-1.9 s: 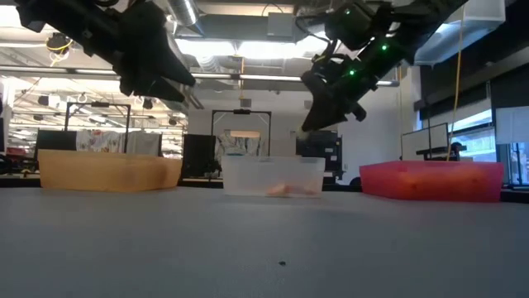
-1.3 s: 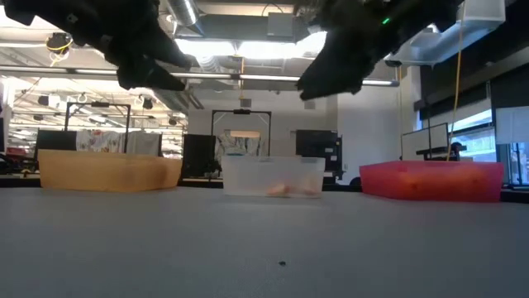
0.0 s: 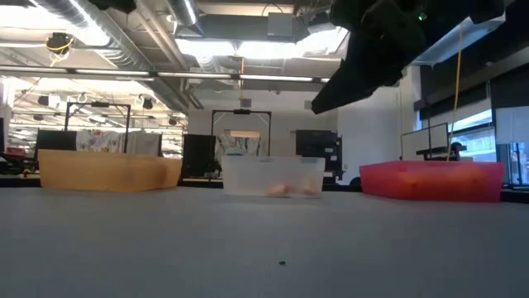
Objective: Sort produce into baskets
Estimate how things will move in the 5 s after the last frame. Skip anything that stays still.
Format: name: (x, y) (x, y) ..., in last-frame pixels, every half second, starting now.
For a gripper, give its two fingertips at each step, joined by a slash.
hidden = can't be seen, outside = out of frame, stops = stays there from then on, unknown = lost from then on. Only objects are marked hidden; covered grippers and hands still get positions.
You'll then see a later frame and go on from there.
robot's left gripper: (131, 8)/outside (97, 59)/(52, 19) outside outside outside outside outside outside outside outside outside

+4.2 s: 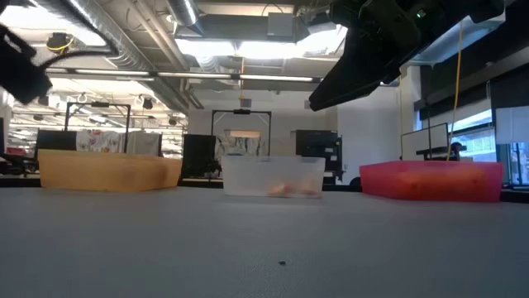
yellow lemon: hidden hidden hidden hidden hidden (37, 103) (134, 48) (208, 13) (250, 3) (258, 2) (271, 12)
robot's left gripper: outside outside outside outside outside outside (149, 59)/(144, 23) (214, 23)/outside (253, 10)/outside (258, 4)/outside (256, 11)/outside
robot's right gripper: (311, 103)/(313, 109) (311, 103)/(313, 109) (311, 103)/(313, 109) (312, 104)/(313, 110) (314, 105)/(315, 110) (322, 81)/(321, 89) (298, 48)/(303, 62) (267, 35)/(279, 66) outside/(262, 28) outside/(257, 15) outside/(258, 19)

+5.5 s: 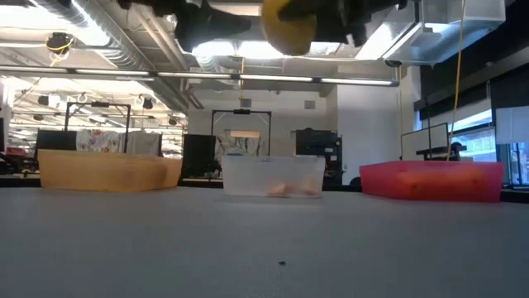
yellow lemon: (288, 24) (344, 53) (393, 114) (410, 140) (410, 150) (410, 160) stops
robot's left gripper: (251, 23)/outside (241, 58)/(243, 12) (241, 61)/(246, 18) (241, 62)/(245, 21) (240, 64)/(244, 24) (239, 65)/(243, 26) (239, 65)/(243, 26) (208, 50)/(197, 0) (98, 67)/outside (114, 95)/(42, 38) outside
robot's right gripper: (280, 17)/(293, 37) (339, 53)/(355, 59) (384, 120)/(403, 115) (398, 143)/(420, 139) (400, 157)/(422, 153) (398, 161)/(426, 153) (384, 136)/(408, 130) (355, 103)/(374, 107) (320, 72)/(335, 84) (317, 89)/(332, 97) (317, 91)/(332, 98)

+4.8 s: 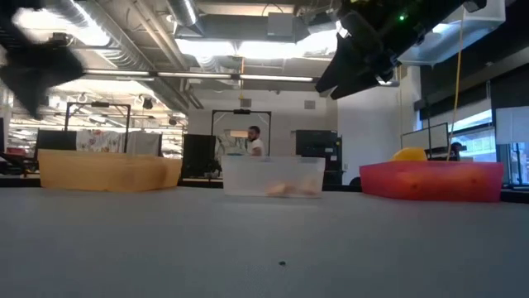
yellow-orange fruit: hidden hidden hidden hidden hidden hidden hidden (236, 22) (256, 30) (275, 38) (367, 67)
robot's left gripper: (29, 114)/outside outside outside outside outside (126, 55)/(117, 32) (213, 30)/(217, 12) (253, 23)/(263, 1) (262, 18)/outside (225, 30)/outside (171, 80)/(177, 67)
robot's right gripper: (317, 90)/(332, 98) (318, 92)/(331, 97) (316, 97)/(330, 100) (316, 96)/(330, 100) (316, 97)/(330, 100) (316, 95)/(327, 102) (282, 57)/(289, 78) (245, 17)/(250, 48) (243, 8)/(246, 27) (265, 38)/(269, 50) (356, 69)/(363, 77)

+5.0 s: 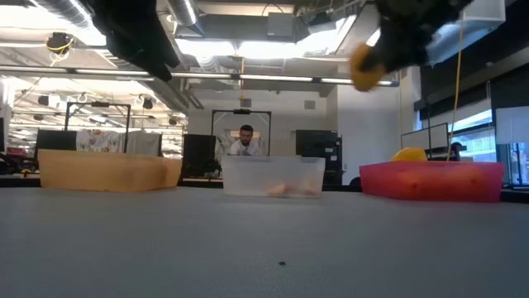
yellow lemon: (409, 163) (409, 163) (406, 163) (397, 163) stops
yellow-orange fruit: (367, 67) (410, 113) (408, 144) (409, 162) stops
robot's left gripper: (171, 80)/(177, 67) (179, 88)/(186, 79) stops
robot's right gripper: (356, 69)/(363, 77) (399, 117)/(412, 118) (401, 153)/(415, 149) (400, 153)/(417, 145) (438, 110)/(443, 116) outside/(513, 105) outside outside outside outside outside

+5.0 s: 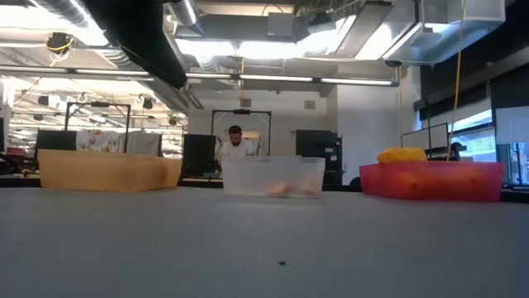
red round fruit: hidden hidden (527, 137) (337, 65) (285, 19) (271, 15) (271, 11) (253, 24) (188, 51) (138, 90) (126, 127)
robot's left gripper: (183, 87)/(184, 82) (188, 83)/(189, 78) (214, 69)/(217, 60) (253, 53)/(255, 50) (265, 30)/(265, 31) (272, 17)/(272, 13) (272, 11)/(272, 6) (256, 23)/(257, 15) (186, 51)/(192, 42) (126, 87)/(143, 90) (117, 125)/(134, 131)
robot's right gripper: outside outside outside (335, 51)/(338, 77) outside/(287, 31) outside/(270, 28) outside/(269, 29) outside/(314, 25) (330, 49)/(337, 80) (330, 115)/(338, 131) (330, 125)/(338, 137)

